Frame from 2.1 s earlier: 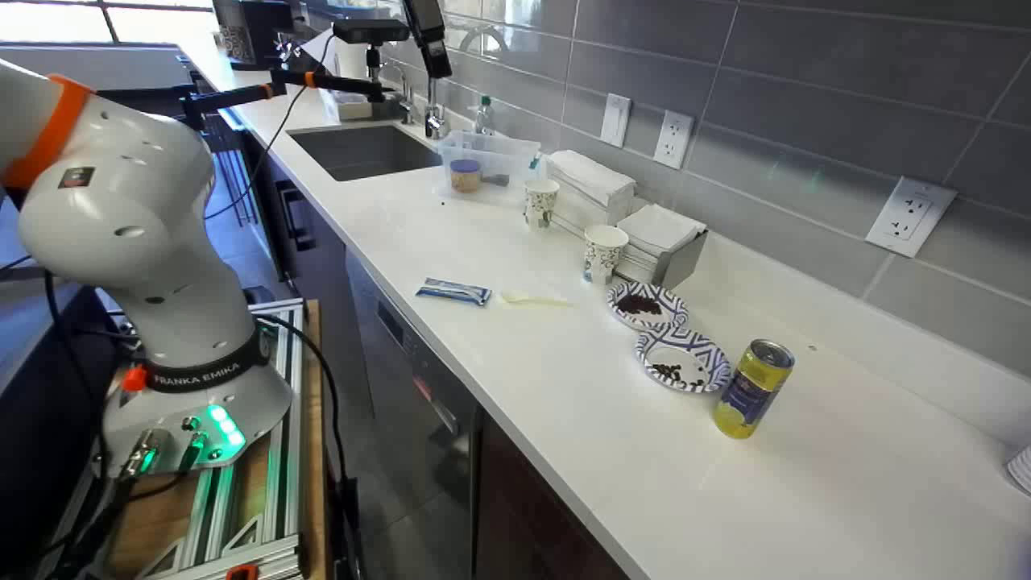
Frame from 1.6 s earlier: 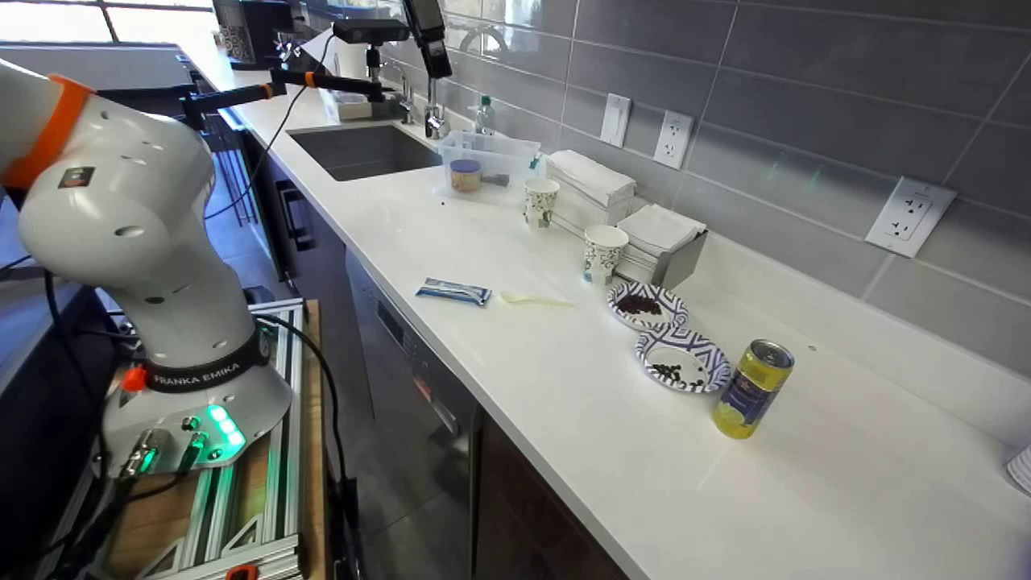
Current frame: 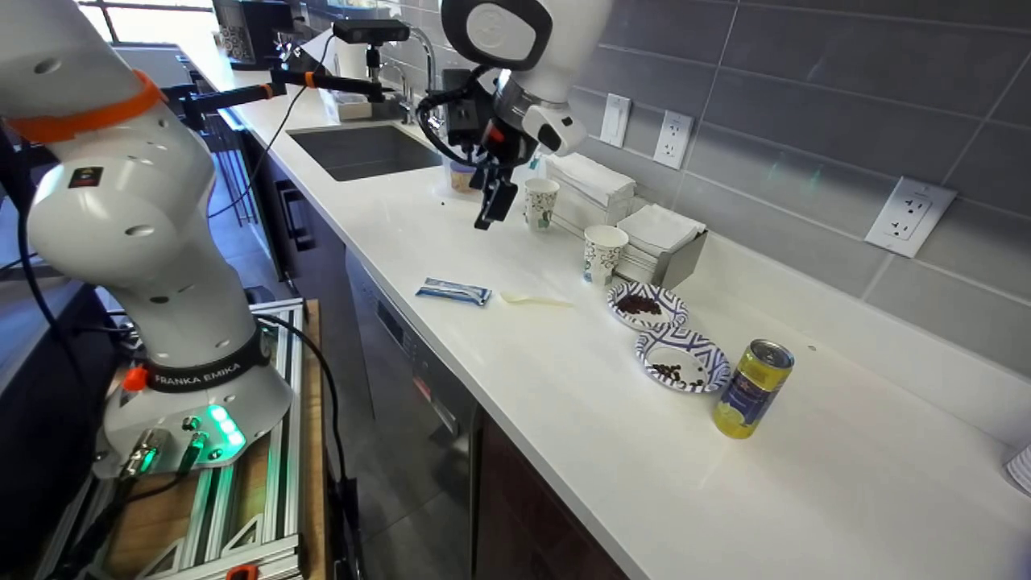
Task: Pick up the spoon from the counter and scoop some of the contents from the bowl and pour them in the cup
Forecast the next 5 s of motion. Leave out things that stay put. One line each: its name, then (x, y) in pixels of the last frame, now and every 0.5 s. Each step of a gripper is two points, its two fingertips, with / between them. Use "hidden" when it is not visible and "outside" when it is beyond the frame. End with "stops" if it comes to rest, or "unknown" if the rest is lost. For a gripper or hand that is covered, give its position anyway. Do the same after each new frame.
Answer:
cream plastic spoon: (533, 300) (533, 300) (533, 300) (533, 300) (533, 300) (533, 299) (533, 299) (533, 298) (537, 289) (573, 285) (628, 284)
gripper: (480, 230)/(475, 193) (497, 269)/(494, 232) (522, 284)/(518, 249) (525, 286)/(520, 250) (531, 293)/(529, 260) (531, 307)/(531, 277) (533, 306)/(534, 291) (531, 302)/(531, 294) (532, 298)/(532, 294) (557, 282)/(558, 278) (617, 288)/(619, 284)

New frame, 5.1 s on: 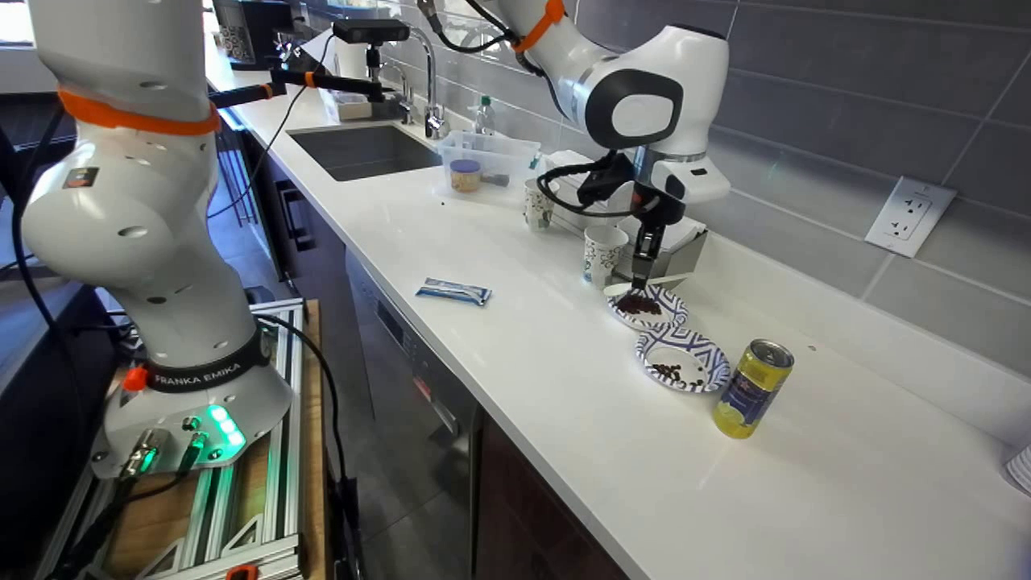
cream plastic spoon: (643, 284) (663, 287) (683, 290) (690, 295) (689, 298) (689, 299) (685, 297) (674, 299) (661, 302) (652, 300) (645, 296)
gripper: (639, 288)/(640, 284) (660, 286)/(662, 281) (678, 292)/(680, 287) (687, 301)/(690, 297) (686, 305)/(690, 301) (687, 306)/(691, 303) (683, 303)/(685, 299) (670, 302)/(672, 298) (656, 308)/(658, 304) (637, 307)/(638, 303) (625, 304)/(627, 299)

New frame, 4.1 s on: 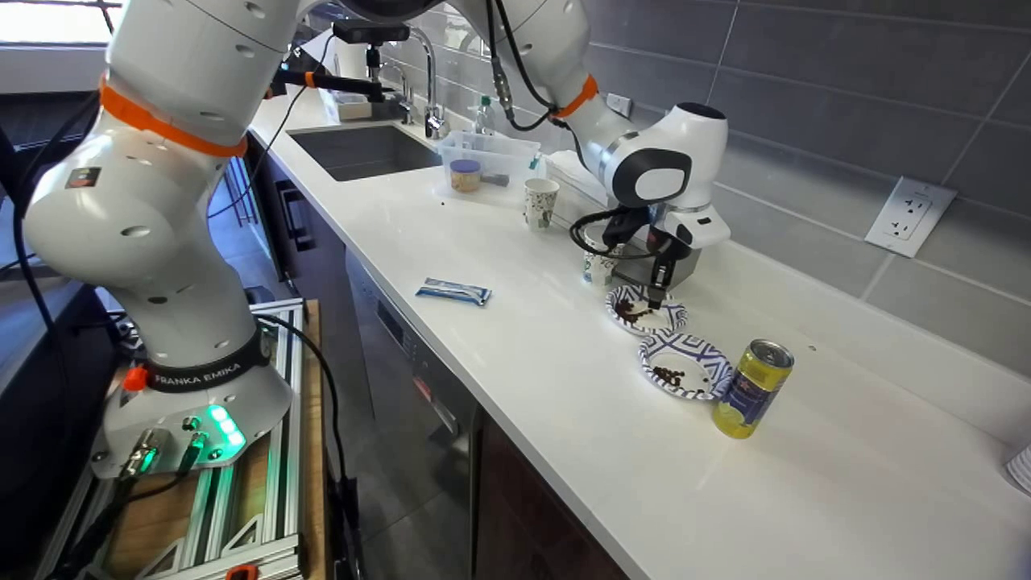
cream plastic spoon: (659, 303) (651, 299) (644, 296) (640, 286) (647, 251) (645, 229) (644, 226) stops
patterned paper bowl with many beans: (646, 311) (637, 307) (629, 304) stops
gripper: (654, 308)/(655, 304) (635, 307)/(636, 302) (625, 303)/(626, 299) (635, 292)/(637, 288) (644, 256)/(647, 251) (639, 233)/(642, 229) (640, 228)/(642, 224) (635, 232)/(637, 227) (627, 224)/(628, 219) (629, 220)/(629, 214) (636, 215)/(636, 209)

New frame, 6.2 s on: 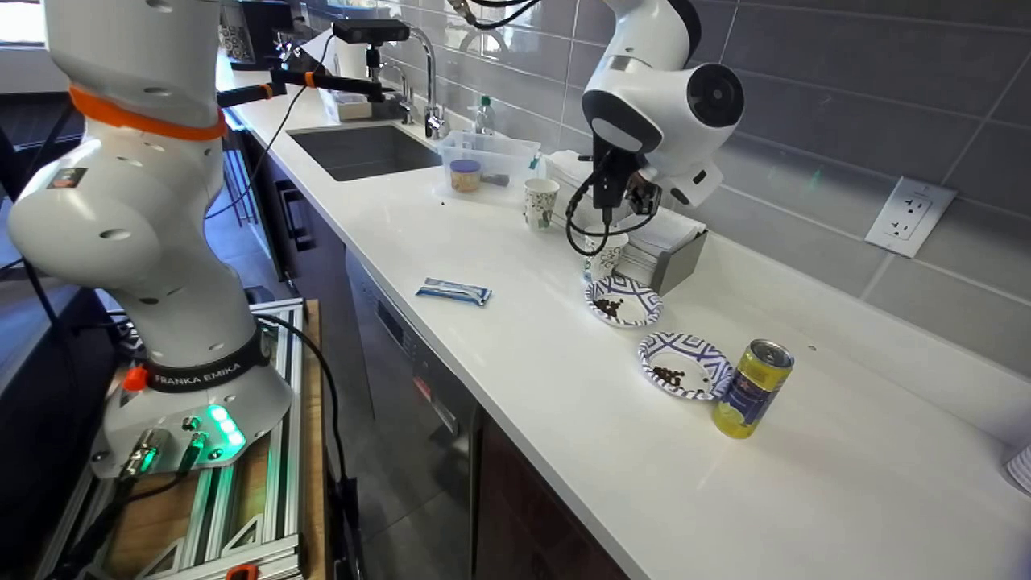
cream plastic spoon: (630, 214) (582, 194) (545, 208) (531, 240) (534, 259) (533, 255) (532, 257) (535, 271) (534, 280) stops
gripper: (629, 199)/(628, 193) (577, 194)/(577, 188) (540, 212)/(539, 206) (524, 246)/(521, 242) (536, 266)/(532, 262) (536, 259)/(531, 255) (538, 260)/(532, 258) (540, 274)/(534, 272) (546, 276)/(529, 269) (571, 229)/(533, 221) (573, 204)/(537, 199)

